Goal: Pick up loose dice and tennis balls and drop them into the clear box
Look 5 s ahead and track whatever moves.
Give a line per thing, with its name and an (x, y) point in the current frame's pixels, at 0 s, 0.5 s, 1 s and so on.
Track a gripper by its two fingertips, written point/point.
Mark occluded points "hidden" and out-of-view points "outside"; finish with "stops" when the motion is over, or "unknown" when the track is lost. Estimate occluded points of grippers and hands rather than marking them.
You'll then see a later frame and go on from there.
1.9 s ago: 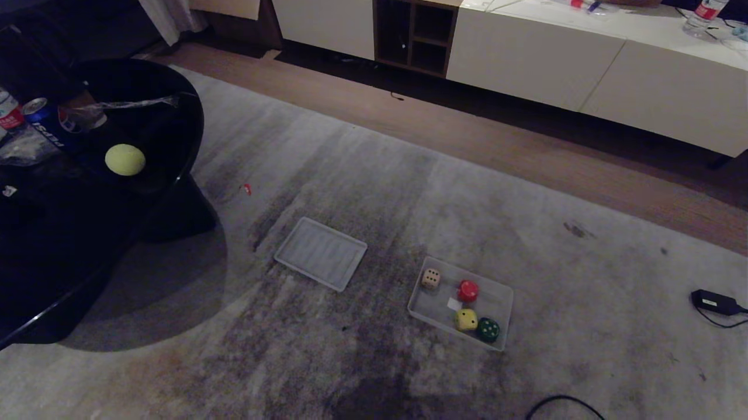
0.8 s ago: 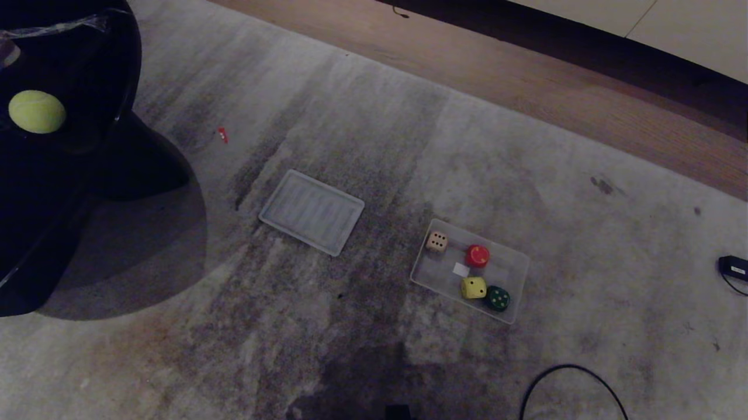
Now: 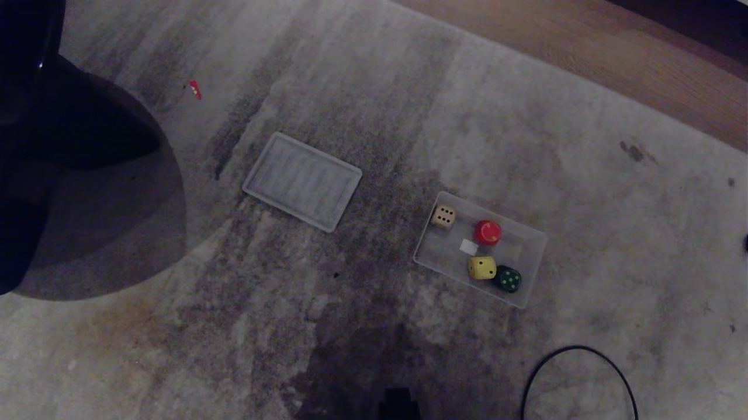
yellow-green tennis ball: hidden hidden hidden hidden hidden (697, 314) (570, 237) (514, 218) (452, 220) (451, 219) (459, 218)
robot's right gripper: outside outside outside outside outside (653, 297)/(687, 308) (543, 230)/(566, 244) (501, 207)/(525, 224) (506, 206)/(537, 227) (585, 253)/(608, 264) (719, 403)/(720, 403)

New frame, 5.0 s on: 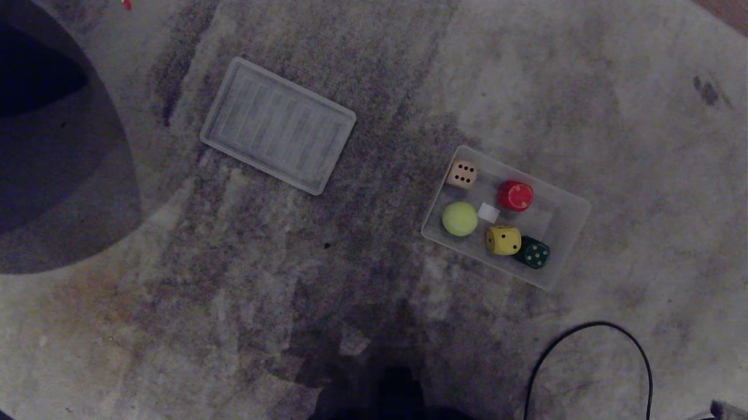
yellow-green tennis ball: (459, 218) (464, 220) (464, 220) (461, 225) (459, 229) (453, 240) (448, 253) (444, 266) (440, 280) (438, 295) (436, 310)
robot's right gripper: (719, 403)/(720, 403) outside stops

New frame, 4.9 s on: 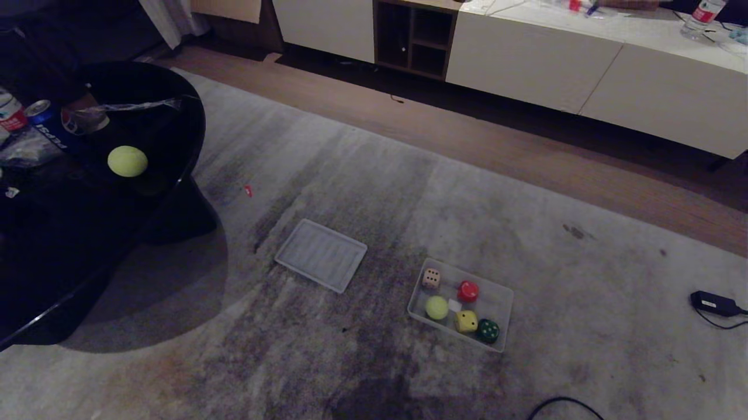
yellow-green tennis ball: (436, 308) (435, 323) (434, 338) (434, 356) (435, 365) (436, 373) (490, 391) (553, 417) hidden hidden hidden

